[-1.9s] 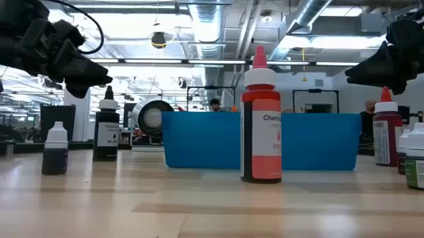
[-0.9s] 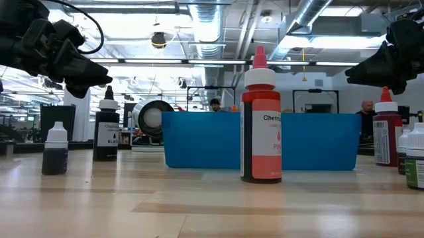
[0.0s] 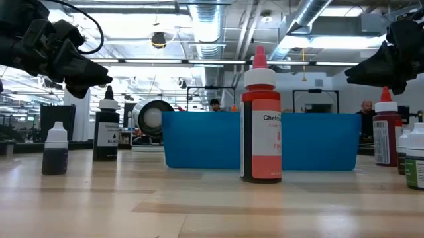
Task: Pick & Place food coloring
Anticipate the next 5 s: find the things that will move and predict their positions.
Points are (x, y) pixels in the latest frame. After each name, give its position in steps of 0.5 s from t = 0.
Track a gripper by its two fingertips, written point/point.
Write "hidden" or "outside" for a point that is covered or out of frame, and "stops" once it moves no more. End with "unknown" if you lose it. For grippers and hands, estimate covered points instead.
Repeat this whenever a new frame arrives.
robot's left gripper: (111, 83)/(107, 76) (111, 82)/(107, 75) (111, 82)/(107, 75) (114, 83)/(112, 77) (114, 76)/(110, 69) (108, 48)/(104, 39) (103, 57)/(101, 46) (99, 73)/(98, 61) (102, 84)/(105, 75) (100, 87)/(106, 70) (102, 85)/(103, 69)
robot's right gripper: (345, 75)/(346, 80) (345, 75)/(346, 80) (344, 73)/(345, 79) (342, 59)/(342, 67) stops

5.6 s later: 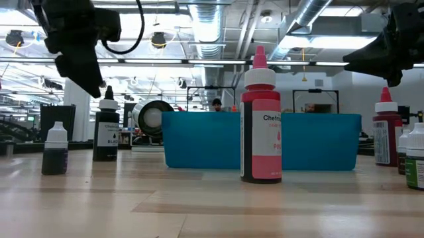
black food coloring bottle: (106, 126) (106, 126) (110, 126) (112, 126) (134, 94) (161, 54) (188, 15) (199, 58) (204, 98) (202, 115) (194, 126)
robot's left gripper: (100, 97)/(101, 87) (106, 107)/(107, 100) (116, 121)/(118, 117) (119, 119)/(120, 117) (135, 87)/(138, 84) (174, 8)/outside (189, 12)/(194, 1) (206, 64)/(211, 59) (207, 99)/(211, 98) (206, 110)/(209, 111) (195, 118)/(198, 119)

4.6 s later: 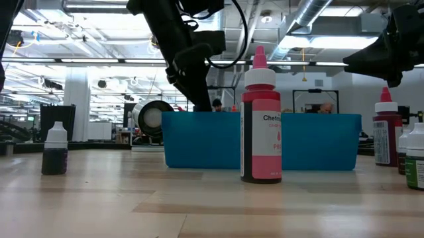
black food coloring bottle: (201, 118) (192, 128) (192, 129) stops
robot's left gripper: (205, 110)/(208, 111) (195, 120)/(198, 121) (195, 120)/(198, 122) (192, 119)/(197, 124) (187, 109)/(192, 113) (186, 42)/(193, 34) outside (200, 4)/outside (204, 49)/(215, 37) (209, 74)/(218, 66) (222, 84)/(231, 80)

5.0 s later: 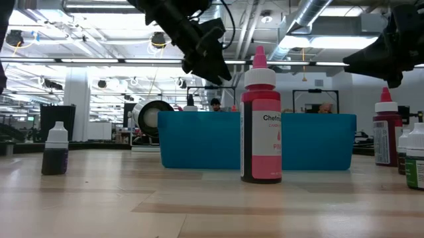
robot's left gripper: (222, 84)/(231, 80) (226, 91)/(233, 88) (230, 100)/(237, 96) (230, 99)/(237, 95) (233, 105)/(240, 102) (235, 115)/(243, 112) (232, 118)/(238, 117) (236, 118)/(238, 117) (236, 120)/(239, 119) (239, 115)/(242, 114) (239, 91)/(242, 89)
robot's right gripper: (342, 62)/(343, 69) (343, 65)/(343, 71) (344, 69)/(344, 74) (347, 72)/(346, 77) (349, 76)/(347, 81) stops

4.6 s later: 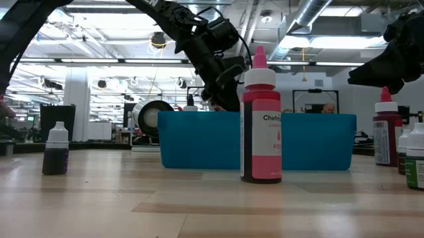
orange food coloring bottle: hidden hidden (237, 60) (234, 43) (248, 18) (256, 5) (258, 4) (260, 35) (265, 69) hidden (248, 116)
robot's left gripper: (238, 114)/(241, 113) (239, 82)/(242, 80) (234, 41)/(237, 37) (232, 32)/(235, 27) (242, 11)/(243, 4) outside outside (260, 19)/(263, 12) (259, 59)/(264, 54) (252, 82)/(259, 79) (246, 93)/(252, 92)

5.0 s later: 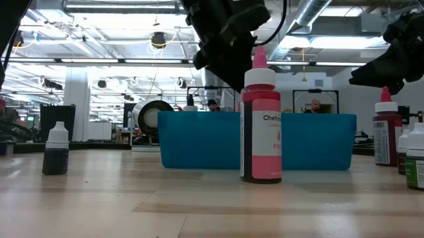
orange food coloring bottle: (248, 116) (239, 122) (230, 129) (224, 126) (223, 126) (222, 129) stops
robot's left gripper: (246, 93)/(252, 92) (241, 91)/(248, 92) (225, 109)/(231, 110) (221, 100)/(227, 102) (221, 102)/(227, 104) (220, 102)/(227, 104) (221, 93)/(229, 95) (210, 31)/(217, 25) (183, 19)/(189, 13) (168, 23)/(172, 14) (137, 44)/(139, 35)
robot's right gripper: (351, 77)/(348, 82) (351, 77)/(348, 82) (351, 77)/(348, 82) (351, 77)/(348, 82) (351, 77)/(348, 82) (351, 77)/(348, 82) (351, 77)/(348, 82) (351, 77)/(348, 82) (350, 75)/(348, 80) (354, 43)/(350, 50) (352, 12)/(347, 20)

